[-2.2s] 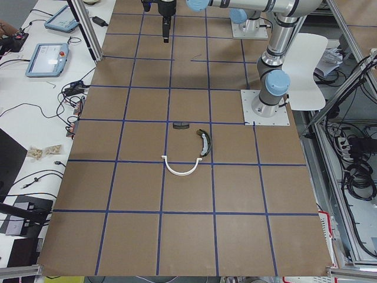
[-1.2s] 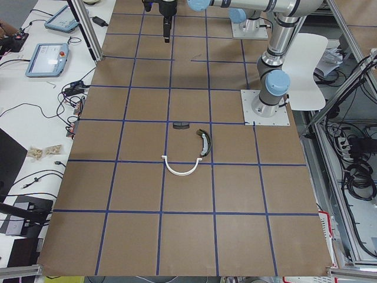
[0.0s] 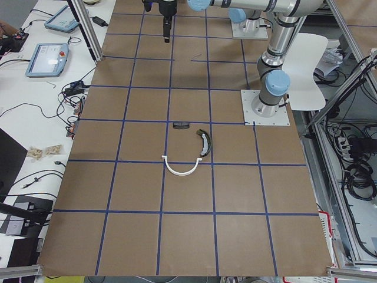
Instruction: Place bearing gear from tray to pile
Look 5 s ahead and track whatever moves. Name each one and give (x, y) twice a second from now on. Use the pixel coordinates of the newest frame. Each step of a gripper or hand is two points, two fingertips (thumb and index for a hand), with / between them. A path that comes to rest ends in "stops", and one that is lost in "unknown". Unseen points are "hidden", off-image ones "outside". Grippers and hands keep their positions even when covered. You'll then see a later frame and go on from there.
small black bearing gear: hidden hidden hidden hidden hidden hidden (176, 43) (178, 51) (179, 58) (181, 66) (181, 67)
robot's right gripper: outside outside outside outside outside (174, 18)/(173, 16) (177, 44)/(177, 43) (183, 62)/(183, 60) (181, 63)/(181, 59) (170, 42)/(171, 35) (166, 20)/(168, 14)

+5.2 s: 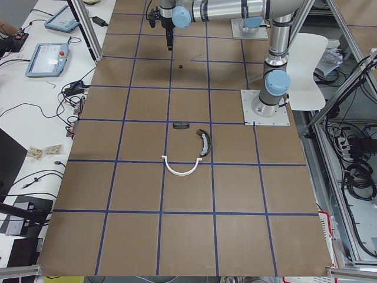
small black bearing gear: (181, 67) (181, 67) (181, 67) (181, 67) (181, 67) (181, 67) (178, 70) (173, 76) (169, 82) (170, 110) (172, 135)
robot's left gripper: (170, 50)/(170, 40) (175, 63)/(176, 53) (177, 70)/(177, 61) (178, 72)/(179, 63) (179, 71)/(179, 62) (180, 70)/(181, 62) (181, 68)/(181, 66) (175, 70)/(175, 68) (169, 84)/(169, 81) (170, 117)/(170, 114) (172, 139)/(173, 135)
robot's right gripper: (166, 13)/(168, 6) outside outside outside outside outside outside outside outside outside (172, 11)/(172, 10)

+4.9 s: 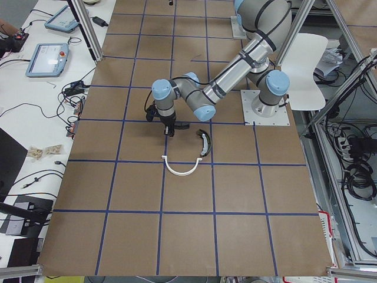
small black bearing gear: (171, 4) hidden hidden hidden hidden hidden (183, 66) (183, 66) (183, 66) (178, 74) (174, 84)
human hand: (13, 35)/(19, 32) (14, 35)/(19, 32) (14, 34)/(20, 31) (15, 33)/(21, 31) (11, 33)/(16, 30) (7, 34)/(11, 30) (3, 34)/(6, 30) outside outside outside (9, 33)/(13, 31)
robot's left gripper: (172, 138)/(173, 134) (171, 139)/(174, 126) (168, 118)/(170, 105) (168, 94)/(168, 83) (169, 80)/(170, 69) (177, 66)/(178, 56) (183, 67)/(183, 58) (182, 69)/(183, 60) (183, 70)/(184, 64) (181, 70)/(181, 68) (176, 87)/(176, 83)
robot's right gripper: (172, 9)/(172, 8) (174, 31)/(175, 30) (181, 56)/(182, 54) (184, 65)/(185, 63) (173, 50)/(177, 44) (172, 29)/(175, 24) (170, 17)/(174, 11) (168, 11)/(172, 5) (169, 5)/outside outside outside

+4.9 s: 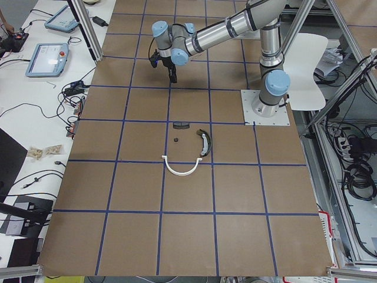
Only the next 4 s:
small black bearing gear: (174, 81) (171, 109) (173, 126) (175, 143) (176, 147) stops
human hand: (9, 32)/(14, 31) (6, 33)/(10, 32) (7, 33)/(11, 31) (7, 32)/(12, 31) (7, 31)/(11, 31) (5, 31)/(10, 31) (4, 33)/(8, 32) (4, 35)/(8, 35) (3, 38)/(7, 37)
robot's left gripper: (176, 84)/(176, 81) (175, 118)/(176, 114) (175, 141)/(176, 137) (173, 149)/(175, 143) (168, 135)/(172, 122) (162, 86)/(164, 75) (166, 50)/(167, 39) (174, 44)/(175, 33) (173, 43)/(174, 32)
robot's right gripper: outside outside outside outside outside outside (179, 1)/outside (177, 3)/outside (174, 0)/outside

